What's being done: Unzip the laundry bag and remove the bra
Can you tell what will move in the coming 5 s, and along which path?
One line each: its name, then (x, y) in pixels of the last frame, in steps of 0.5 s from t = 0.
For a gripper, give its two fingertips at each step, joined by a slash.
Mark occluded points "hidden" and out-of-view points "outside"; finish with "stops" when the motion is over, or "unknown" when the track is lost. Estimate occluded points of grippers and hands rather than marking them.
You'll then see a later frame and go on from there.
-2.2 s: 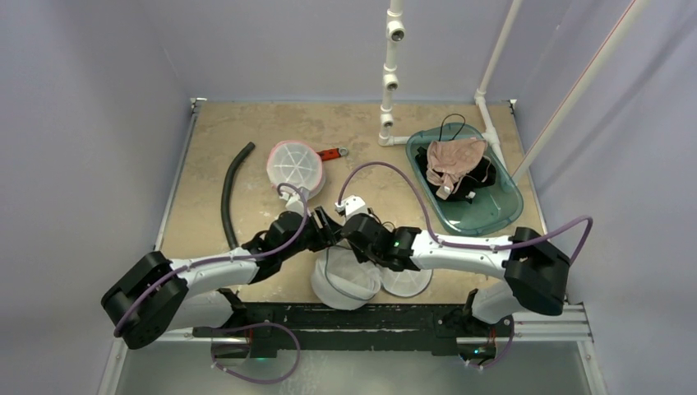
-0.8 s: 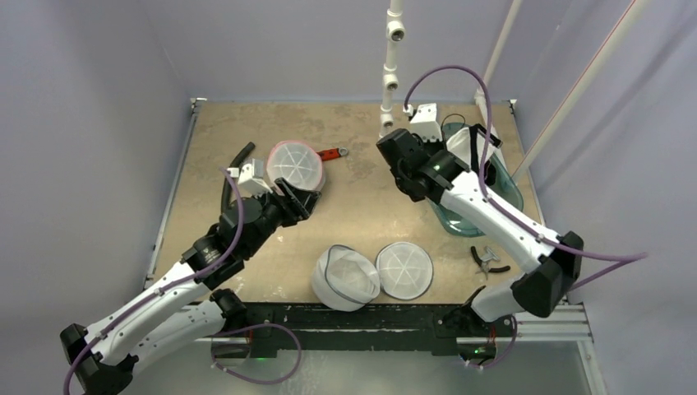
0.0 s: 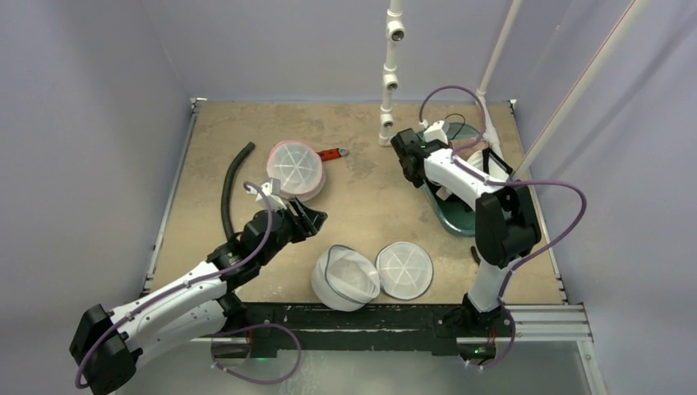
white bra with black straps: (486, 169) (477, 182) (471, 190) stops
white mesh laundry bag with grey trim: (369, 275) (369, 275) (369, 275) (369, 275) (369, 275) (369, 275) (369, 275) (368, 273) (360, 261) (346, 235) (344, 237)
robot's left gripper: (312, 218)/(325, 214) (315, 217)/(328, 213) (315, 219)/(327, 215) (315, 218)/(327, 216) (306, 220)/(318, 218) (295, 219)/(309, 216) (296, 229)/(317, 229) (321, 266)/(339, 271) (331, 231)/(332, 232) (306, 230)/(308, 230) (304, 234)/(305, 233)
robot's right gripper: (465, 173)/(465, 173) (455, 186)/(461, 185) (448, 170)/(478, 172) (475, 155)/(480, 160) (465, 171)/(467, 176) (464, 165)/(470, 176) (411, 145)/(428, 148) (377, 226)/(394, 223) (387, 220)/(407, 218) (385, 227)/(404, 228) (388, 236)/(405, 238)

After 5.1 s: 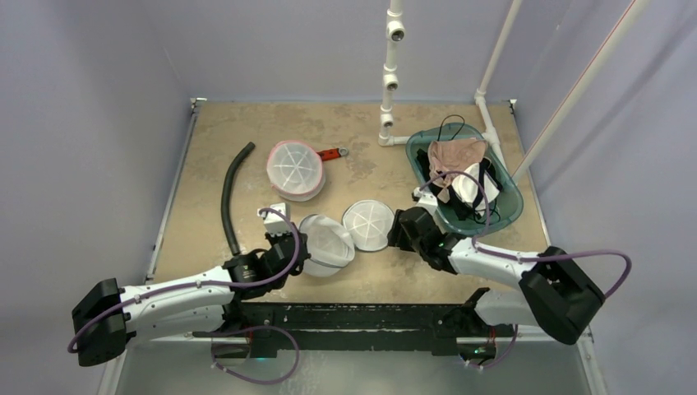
white mesh laundry bag with grey trim: (343, 238) (340, 237) (352, 223) (347, 232) (337, 252) (322, 262) (322, 262) (324, 261) (320, 257) (309, 247) (301, 244)
robot's left gripper: (304, 234)/(305, 234) (301, 237)/(302, 237) (307, 235)/(309, 235) (321, 225)/(322, 225) (303, 223)/(322, 221) (301, 230)/(323, 227) (312, 233)/(325, 230) (319, 236)/(327, 234) (324, 236)/(325, 236) (310, 229)/(311, 229) (290, 228)/(291, 228)
robot's right gripper: (389, 234)/(405, 236) (388, 226)/(388, 226) (403, 191)/(403, 191) (365, 224)/(365, 224) (349, 234)/(349, 234) (329, 250)/(329, 250) (328, 256)/(328, 256) (329, 261)/(329, 261) (324, 269)/(341, 252) (357, 238)/(375, 230) (340, 255)/(351, 252)

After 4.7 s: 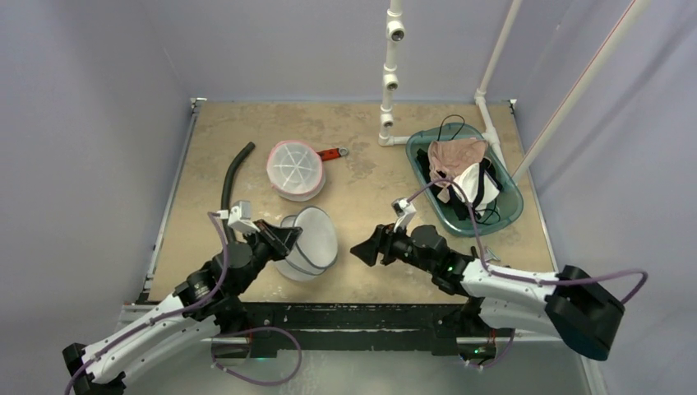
white mesh laundry bag with grey trim: (305, 244) (297, 244) (293, 244) (294, 243) (301, 241) (323, 233) (360, 220) (347, 221) (339, 211) stops
robot's left gripper: (299, 228)/(300, 228) (289, 229)/(290, 229) (295, 229)/(296, 228) (300, 227)/(301, 226) (302, 226)/(303, 226) (340, 215)/(341, 215) (336, 215)/(337, 215) (331, 222)/(332, 222) (334, 204)/(335, 204) (327, 194)/(328, 194) (314, 205)/(315, 205)
robot's right gripper: (351, 249)/(365, 244) (329, 253)/(338, 252) (319, 251)/(326, 251) (320, 255)/(324, 258) (323, 254)/(323, 254) (369, 204)/(377, 202) (385, 221)/(399, 219) (380, 235)/(394, 234) (370, 234)/(383, 237) (364, 223)/(375, 226) (358, 216)/(368, 220)

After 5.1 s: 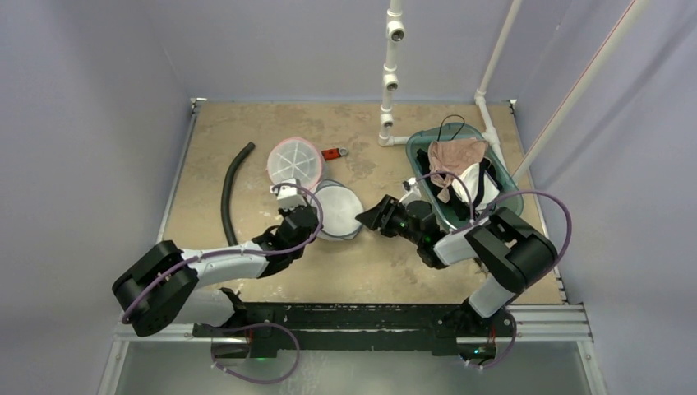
white mesh laundry bag with grey trim: (335, 211) (334, 212) (332, 213) (361, 162) (352, 174) (335, 199) (355, 246) (355, 228) (359, 222) stops
robot's left gripper: (313, 207)/(314, 207) (310, 214)/(311, 213) (310, 215)/(311, 215) (287, 199)/(303, 193) (255, 199)/(272, 190) (250, 199)/(267, 190) (269, 211)/(286, 206) (291, 221)/(306, 218) (305, 226)/(319, 224) (322, 216)/(338, 217) (345, 197)/(357, 203)
robot's right gripper: (357, 215)/(367, 219) (354, 218)/(360, 221) (353, 216)/(353, 216) (362, 169)/(362, 169) (374, 179)/(374, 179) (356, 189)/(356, 189) (372, 249)/(372, 249) (376, 230)/(376, 230) (379, 229)/(379, 229) stops

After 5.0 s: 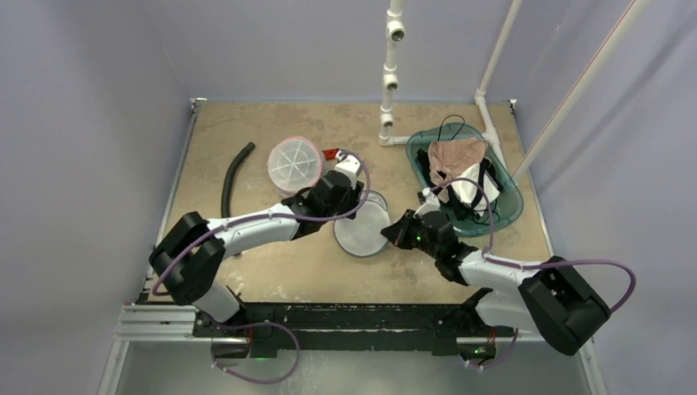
white mesh laundry bag with grey trim: (362, 224) (362, 225) (363, 227) (363, 243) (361, 242) (366, 240) (361, 242) (355, 245) (355, 245) (339, 250) (316, 252)
robot's left gripper: (345, 197)/(357, 202) (345, 194)/(349, 195) (341, 207)/(342, 208) (332, 237)/(333, 237) (315, 229)/(326, 227) (351, 243)/(360, 244) (343, 244)/(351, 244) (333, 248)/(341, 247) (333, 247)/(340, 246) (317, 246)/(332, 244) (283, 217)/(300, 212)
robot's right gripper: (383, 230)/(383, 230) (382, 230)/(382, 230) (384, 224)/(384, 224) (383, 237)/(383, 237) (383, 238)/(383, 238) (387, 237)/(387, 237) (384, 235)/(397, 236) (374, 242)/(386, 243) (370, 246)/(372, 246) (365, 247)/(365, 247) (327, 252)/(328, 252)

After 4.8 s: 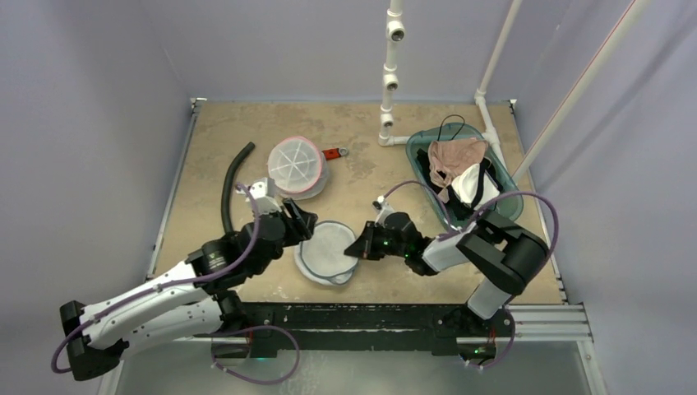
white mesh laundry bag with grey trim: (327, 253) (295, 248) (270, 244) stops
white mesh laundry bag with pink trim: (298, 167) (298, 167) (298, 167) (298, 167) (298, 167) (299, 168) (296, 175) (357, 185) (362, 234) (369, 238) (375, 238)
robot's left gripper: (299, 219)/(315, 215) (265, 220)/(283, 214) (256, 219)/(276, 212) (264, 223)/(283, 218) (273, 227)/(292, 222) (275, 227)/(294, 223) (272, 226)/(291, 222) (253, 200)/(275, 194) (288, 207)/(310, 205) (304, 224)/(327, 225) (326, 197)/(349, 203)
robot's right gripper: (346, 251)/(346, 251) (298, 243)/(298, 243) (292, 243)/(310, 244) (326, 179)/(341, 180) (321, 172)/(335, 171) (316, 166)/(324, 166) (320, 166)/(320, 166) (351, 167)/(351, 167) (372, 220)/(372, 220) (385, 235)/(397, 232) (391, 246)/(401, 246)

